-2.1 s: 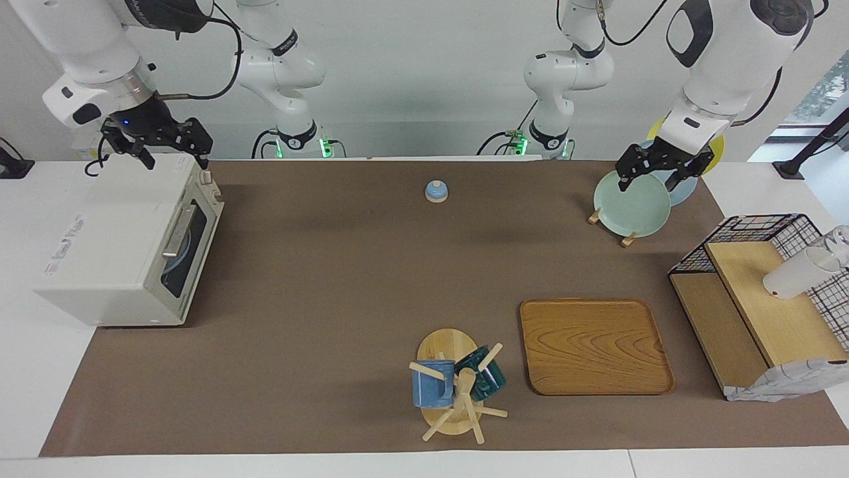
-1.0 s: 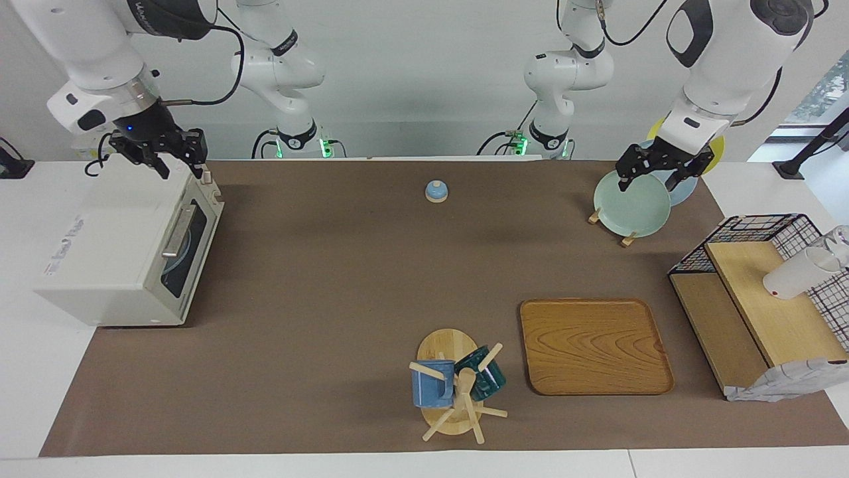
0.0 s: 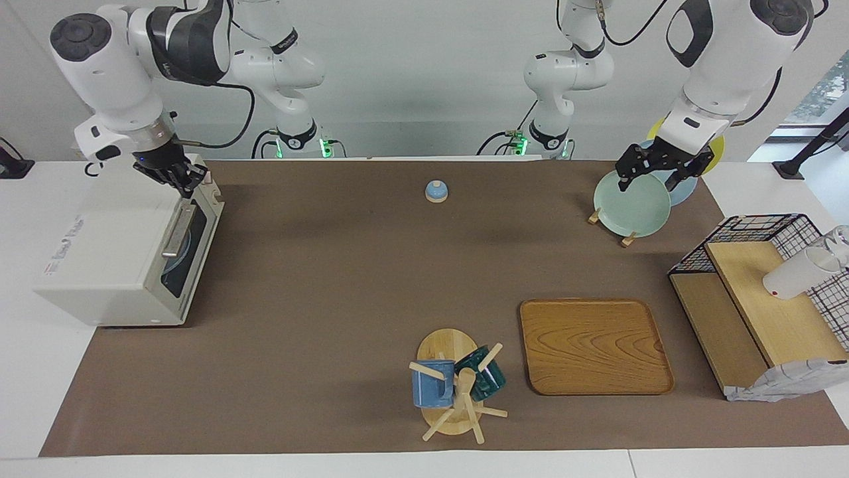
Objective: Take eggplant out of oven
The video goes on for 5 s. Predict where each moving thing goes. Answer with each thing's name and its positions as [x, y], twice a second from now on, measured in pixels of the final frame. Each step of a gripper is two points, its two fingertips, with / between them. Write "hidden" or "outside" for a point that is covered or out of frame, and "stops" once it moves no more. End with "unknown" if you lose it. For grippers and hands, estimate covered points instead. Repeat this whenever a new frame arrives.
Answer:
oven door: [187, 250] [187, 250] [189, 250] [202, 251] [221, 260] [228, 266] stops
dark purple eggplant: hidden hidden hidden [172, 244] [176, 248] [180, 254] stops
robot's right gripper: [184, 208]/[184, 208] [183, 217]/[183, 217] [186, 219]/[186, 219] [221, 228]/[222, 228] [254, 251]/[255, 251] [267, 262]/[267, 262] [270, 267]/[271, 267] [266, 268]/[266, 268] [236, 247]/[249, 249] [216, 245]/[233, 248] [218, 253]/[228, 254]

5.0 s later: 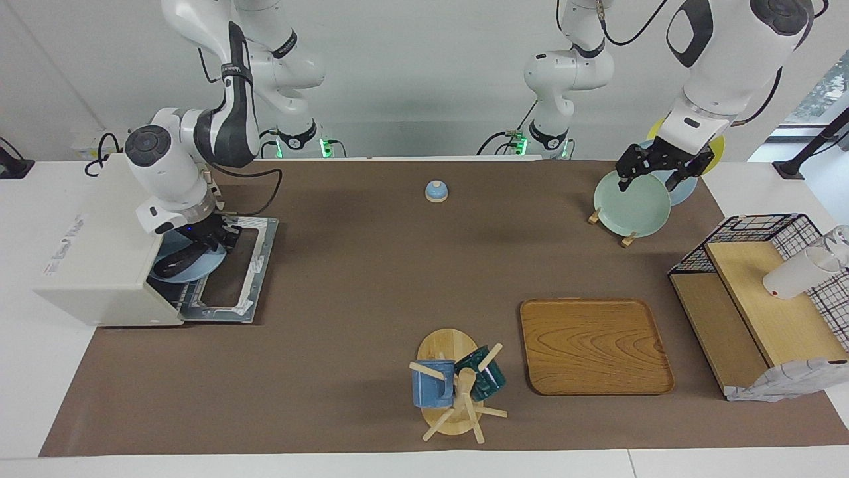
light blue plate: [188, 248] [187, 252] [217, 254] [327, 233] [404, 244] [433, 264] stops
dark purple eggplant: [183, 258] [183, 259] [216, 258] [323, 237] [401, 247] [423, 263] [427, 264] [452, 260] stops
robot's left gripper: [625, 188]/[669, 186] [625, 188]/[669, 186] [625, 188]/[668, 186] [625, 188]/[669, 187] [628, 188]/[672, 187] [635, 188]/[679, 187] [631, 189]/[675, 187] [627, 189]/[670, 189] [586, 201]/[628, 202] [484, 226]/[522, 227] [423, 248]/[458, 245]
robot's right gripper: [218, 252]/[228, 254] [222, 253]/[224, 253] [273, 239]/[275, 239] [370, 223]/[371, 223] [456, 243]/[457, 243] [467, 259]/[468, 259] [468, 255]/[471, 255] [413, 251]/[430, 253] [318, 251]/[322, 252] [281, 261]/[283, 262] [272, 264]/[273, 264]

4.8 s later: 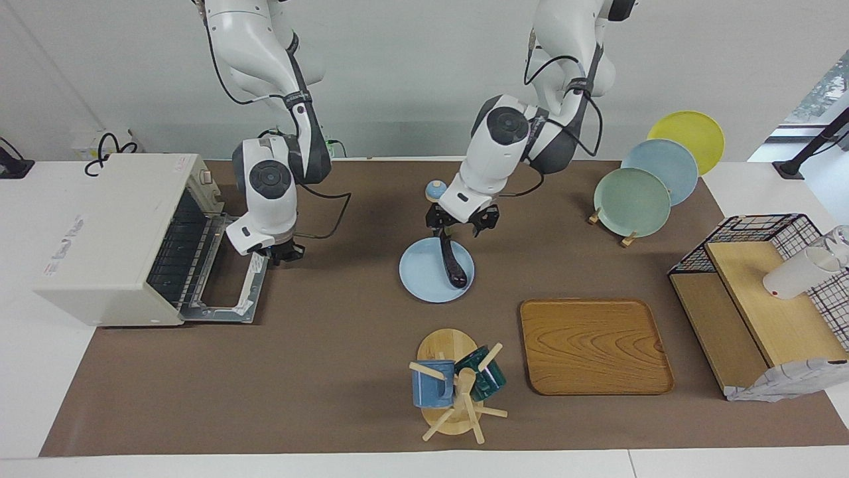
oven door: [229, 268] [229, 268] [225, 263] [203, 255] [187, 250] stops
dark purple eggplant: [452, 260] [452, 260] [452, 260] [452, 260] [464, 265] [501, 287] [549, 318] [597, 350] stops
robot's left gripper: [436, 238]/[472, 237] [423, 251]/[457, 247] [422, 255]/[454, 251] [423, 258]/[450, 254] [437, 262]/[446, 260] [527, 271]/[537, 269] [607, 308]/[616, 306] [591, 342]/[601, 341] [585, 343]/[609, 340] [606, 318]/[644, 314] [642, 228]/[682, 224]
robot's right gripper: [276, 263]/[277, 263] [269, 265]/[270, 265] [255, 258]/[256, 258] [180, 231]/[183, 231] [170, 207]/[183, 207] [163, 173]/[201, 173] [167, 169]/[216, 168] [149, 160]/[199, 161] [142, 165]/[192, 168] [144, 165]/[193, 168] [151, 166]/[199, 168]

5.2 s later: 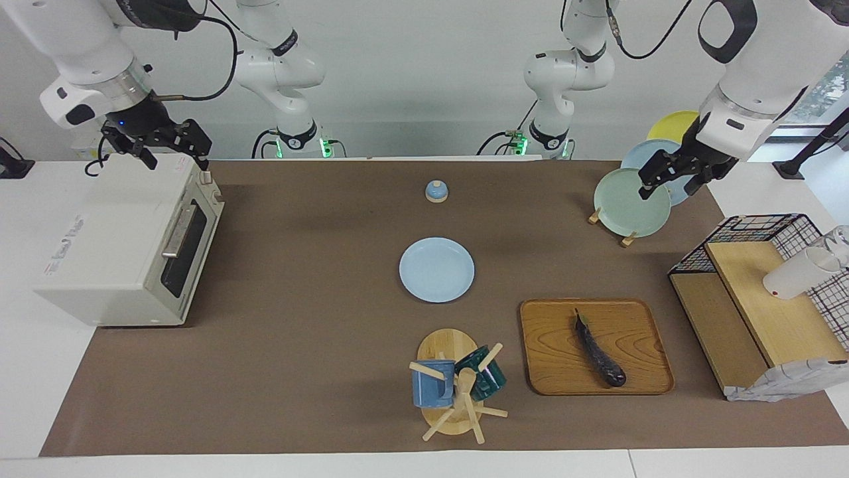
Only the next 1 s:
robot's left gripper: [646, 196]/[689, 192] [627, 193]/[667, 188] [628, 187]/[669, 184]

